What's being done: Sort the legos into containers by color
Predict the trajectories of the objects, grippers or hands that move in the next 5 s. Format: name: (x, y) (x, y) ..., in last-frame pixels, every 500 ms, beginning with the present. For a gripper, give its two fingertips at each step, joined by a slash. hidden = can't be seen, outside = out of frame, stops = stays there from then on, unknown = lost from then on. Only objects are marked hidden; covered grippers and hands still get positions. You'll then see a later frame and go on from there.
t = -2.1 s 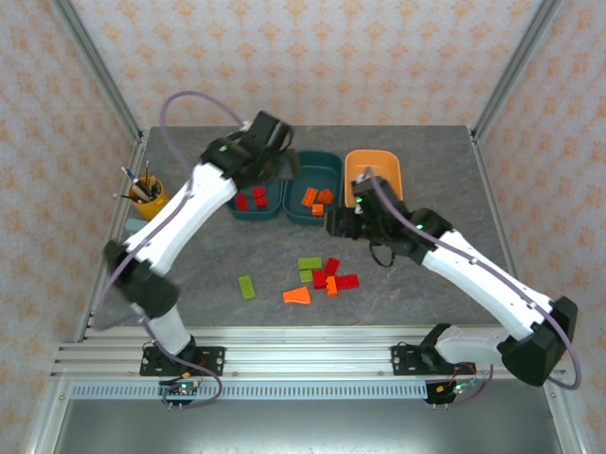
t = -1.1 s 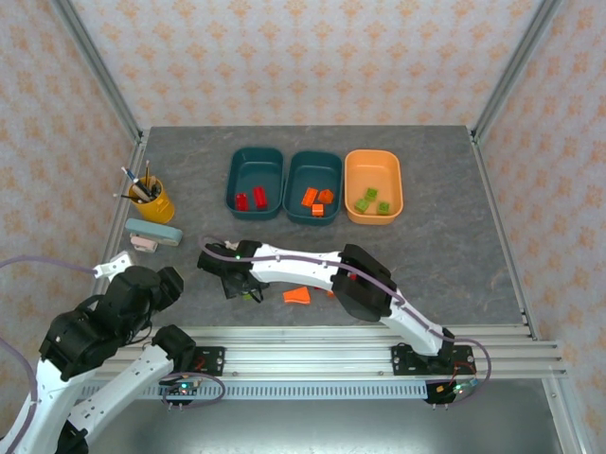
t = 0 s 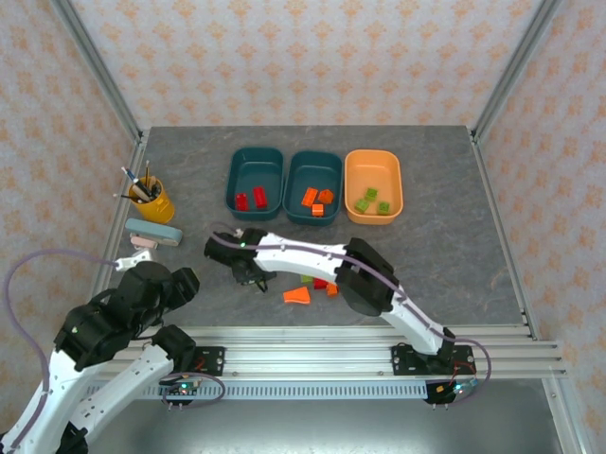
long green lego brick: (250, 276) (323, 195) (359, 177) (364, 182) stops
long green lego brick: hidden (310, 263) (310, 263) (310, 263) (310, 263) (310, 263) (309, 262) (305, 258) (301, 254) stops
small red lego brick: hidden (331, 267) (331, 267) (331, 267) (331, 267) (331, 267) (330, 263) (326, 251) (322, 238) (282, 198) (267, 184)
robot's left gripper: (168, 287)/(191, 276) (227, 251)/(249, 241) (280, 207)/(304, 201) (292, 214)/(317, 210) (318, 238)/(340, 241) (322, 252)/(341, 258) (324, 259)/(343, 267) (329, 262)/(340, 267) (329, 253)/(339, 256) (270, 189)/(280, 188) (263, 184)/(272, 181)
robot's right gripper: (252, 275)/(262, 272) (325, 188)/(336, 190) (360, 173)/(369, 176) (356, 175)/(372, 181) (369, 197)/(389, 205) (380, 256)/(398, 264) (379, 258)/(398, 267) (379, 258)/(397, 267) (378, 258)/(397, 267) (356, 240)/(374, 247) (328, 221)/(347, 226)

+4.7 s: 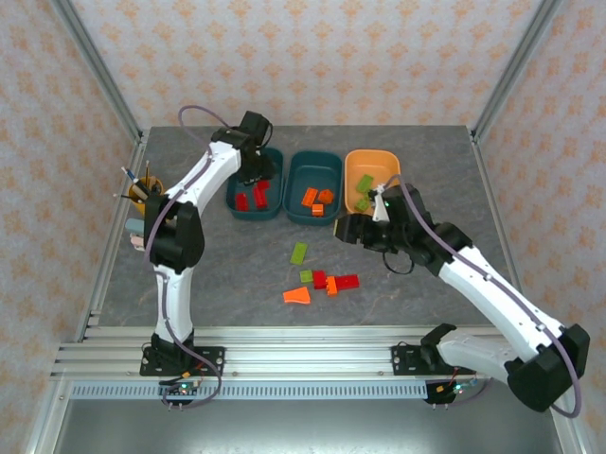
long green lego brick: (299, 253) (299, 253) (299, 253) (299, 253) (299, 253) (300, 252) (301, 251) hidden (383, 181) (385, 187) (385, 187)
small red lego brick: (262, 181) (269, 186) (273, 187) (275, 187) (275, 187) (275, 187) (275, 187) (275, 187) hidden hidden (275, 187)
robot's left gripper: (257, 181)/(267, 178) (264, 186)/(274, 182) (254, 181)/(271, 175) (234, 215)/(259, 206) (217, 252)/(241, 242) (215, 255)/(240, 245) (231, 256)/(255, 247) (273, 231)/(297, 223) (288, 219)/(313, 211) (283, 227)/(308, 221) (318, 251)/(339, 263)
robot's right gripper: (338, 229)/(357, 234) (328, 220)/(348, 225) (329, 225)/(350, 230) (291, 248)/(314, 248) (290, 252)/(310, 255) (296, 255)/(306, 257) (302, 240)/(311, 241) (371, 192)/(380, 193) (380, 182)/(389, 183) (368, 170)/(386, 171) (378, 228)/(400, 236)

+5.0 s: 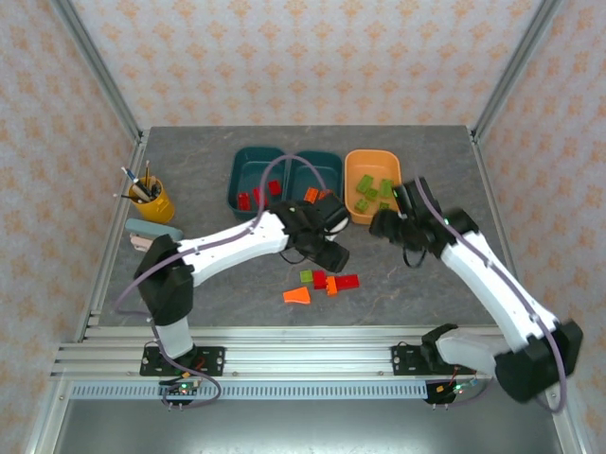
long red lego brick: (347, 282) hidden hidden (346, 280) (333, 263) (282, 205) (251, 172) (249, 175) stops
robot's left gripper: (318, 251)/(339, 263) (338, 272)/(352, 294) (339, 270)/(352, 291) (342, 277)/(348, 287) (339, 256)/(346, 264) (274, 179)/(285, 180) (244, 161)/(253, 160) (240, 174)/(253, 174) (241, 166)/(261, 165) (234, 216)/(263, 209) (239, 272)/(269, 266)
robot's right gripper: (378, 226)/(399, 234) (407, 283)/(432, 298) (410, 286)/(436, 301) (410, 284)/(434, 299) (405, 277)/(429, 290) (353, 229)/(374, 235) (310, 201)/(330, 206) (309, 196)/(328, 203) (324, 222)/(346, 223) (334, 288)/(354, 281) (327, 295)/(344, 289)

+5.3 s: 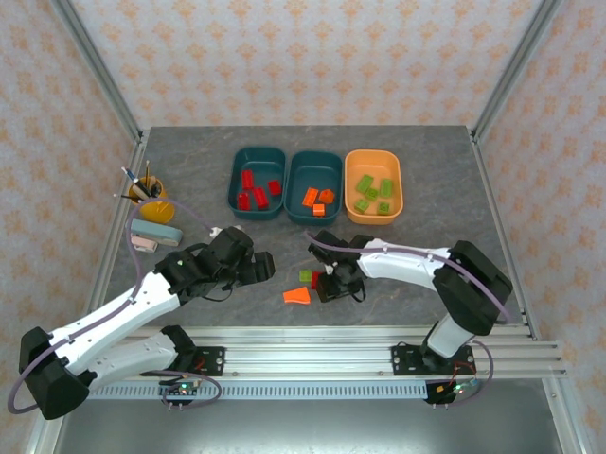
small red lego brick: (317, 280) (317, 280) (317, 280) (317, 280) (317, 280) (317, 280) (317, 280) (317, 280) (317, 280) (325, 283) (331, 285)
robot's left gripper: (238, 272)/(268, 265) (239, 271)/(269, 264) (247, 218)/(278, 204) (248, 209)/(278, 193) (248, 210)/(278, 195) (240, 234)/(270, 221) (272, 262)/(301, 259) (306, 271)/(331, 273) (310, 277)/(331, 279) (319, 280)/(337, 282) (325, 281)/(339, 284)
robot's right gripper: (326, 296)/(340, 291) (338, 283)/(345, 282) (310, 209)/(316, 209) (300, 176)/(306, 178) (294, 182)/(308, 186) (305, 192)/(320, 193) (346, 276)/(365, 272) (360, 283)/(381, 282) (367, 280)/(389, 280) (370, 279)/(392, 280) (375, 279)/(397, 279)

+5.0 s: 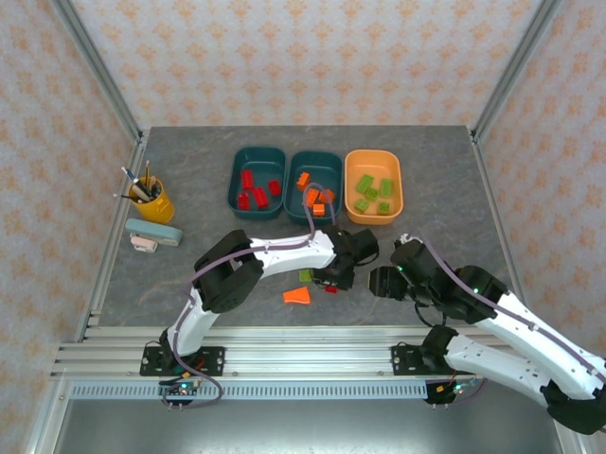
small red lego brick: (331, 285) (324, 252) hidden (267, 172) (267, 173) stops
robot's left gripper: (326, 281)/(338, 284) (319, 249)/(329, 250) (266, 175)/(276, 171) (261, 168)/(269, 164) (257, 180)/(270, 175) (244, 155)/(266, 145) (226, 203)/(254, 191) (215, 268)/(242, 256) (218, 275)/(244, 263) (222, 273)/(248, 261) (251, 231)/(277, 219)
robot's right gripper: (375, 279)/(397, 279) (370, 269)/(391, 270) (322, 221)/(345, 223) (313, 182)/(332, 192) (313, 187)/(333, 196) (308, 219)/(331, 221) (298, 247)/(321, 245) (297, 265)/(319, 265) (300, 274)/(315, 275) (306, 271)/(316, 272) (361, 185)/(370, 188)

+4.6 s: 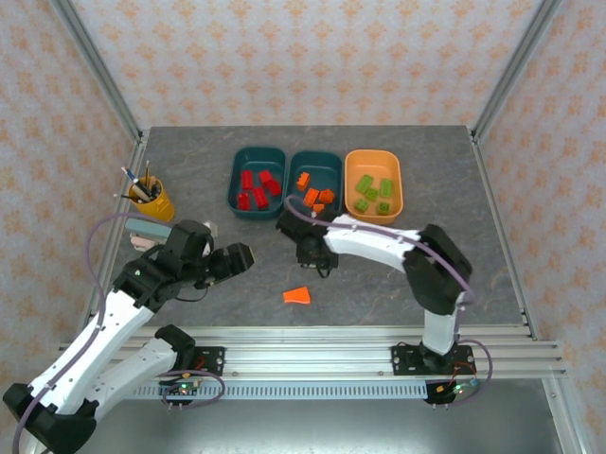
orange wedge lego: (297, 296) (297, 296) (297, 296) (297, 296) (297, 296) (297, 296) (297, 296) (297, 296) (299, 283) (309, 221) (315, 181)
robot's left gripper: (224, 270)/(250, 258) (259, 219)/(284, 207) (284, 189)/(309, 176) (287, 189)/(312, 177) (253, 220)/(281, 210) (208, 278)/(234, 265) (201, 287)/(226, 272) (202, 287)/(228, 272) (205, 284)/(231, 269) (229, 255)/(255, 240) (256, 210)/(282, 195)
robot's right gripper: (312, 261)/(322, 262) (365, 175)/(373, 179) (373, 168)/(380, 172) (368, 160)/(381, 168) (315, 196)/(335, 195) (302, 294)/(313, 274) (294, 304)/(302, 280) (290, 299)/(295, 282) (293, 292)/(295, 285) (307, 223)/(312, 220) (316, 169)/(322, 167)

